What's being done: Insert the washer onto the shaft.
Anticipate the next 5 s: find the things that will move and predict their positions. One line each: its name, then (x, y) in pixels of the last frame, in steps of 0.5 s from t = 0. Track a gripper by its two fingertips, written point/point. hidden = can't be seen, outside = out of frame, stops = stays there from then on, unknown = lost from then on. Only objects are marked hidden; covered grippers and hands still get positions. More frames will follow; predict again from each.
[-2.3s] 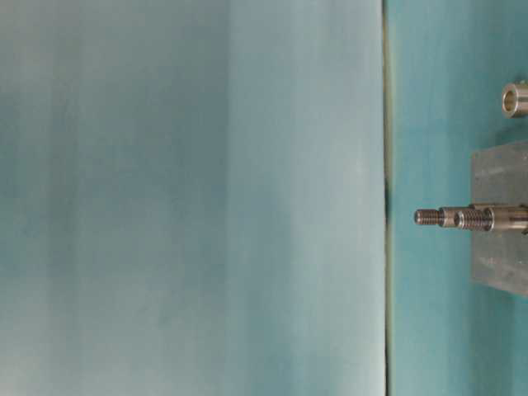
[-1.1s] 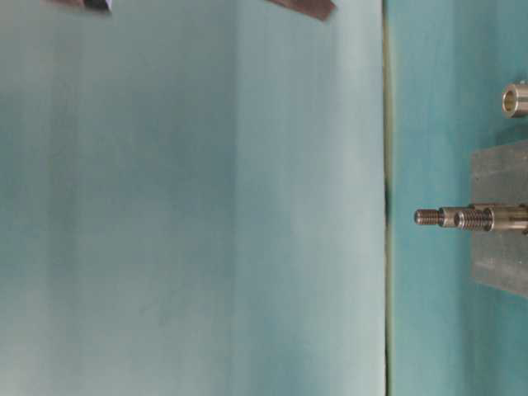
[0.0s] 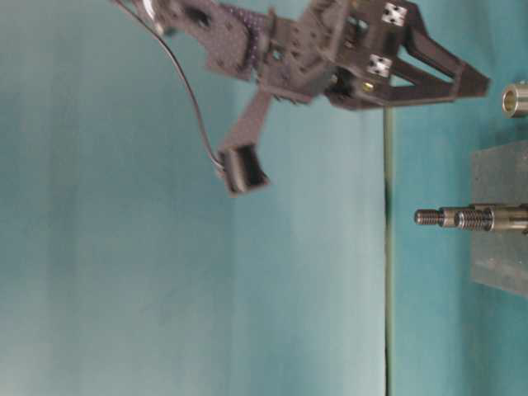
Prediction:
metal ring washer: (516, 100) (516, 100) (516, 100) (516, 100) (489, 111) (438, 143) (415, 178) (400, 207) (408, 214) (415, 216) (443, 217)
robot's right gripper: (485, 91)/(446, 100) (521, 97)/(477, 111) outside/(494, 110) outside/(508, 110) (523, 105)/(502, 112) (410, 166)/(397, 169) (393, 214)/(381, 214) (402, 216)/(389, 216) (412, 223)/(399, 223) (421, 225)/(408, 225) (427, 222)/(407, 222)

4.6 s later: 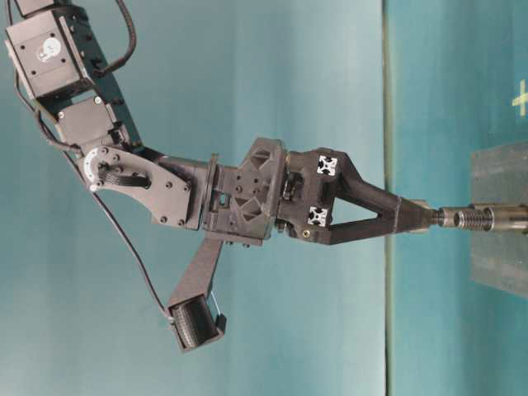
metal ring washer: (417, 216) (450, 217) (466, 217) stops
larger metal ring washer: hidden hidden hidden hidden hidden hidden hidden hidden (446, 141) (424, 205) (446, 212)
robot's right gripper: (421, 226)/(407, 226) (434, 222)/(402, 222) (386, 177)/(362, 183) (447, 111)/(413, 124) outside/(508, 94) outside outside outside (427, 152)/(412, 157) (430, 210)/(415, 213) (450, 218)/(433, 221)

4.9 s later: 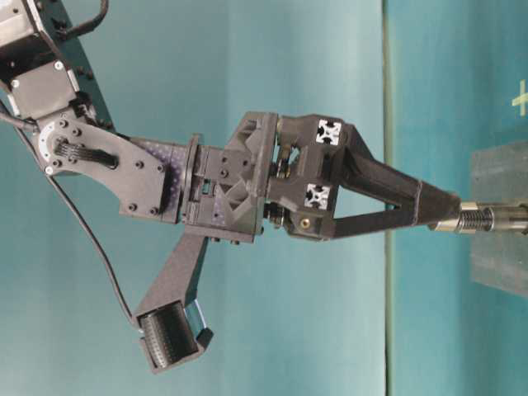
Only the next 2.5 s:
larger metal ring washer: (444, 211) (455, 214) (467, 217) (480, 220) (494, 220) (508, 220)
robot's right gripper: (451, 216)/(434, 219) (460, 218)/(442, 222) (479, 219)/(459, 223) (500, 210)/(446, 220) outside/(481, 227) (504, 215)/(471, 219)

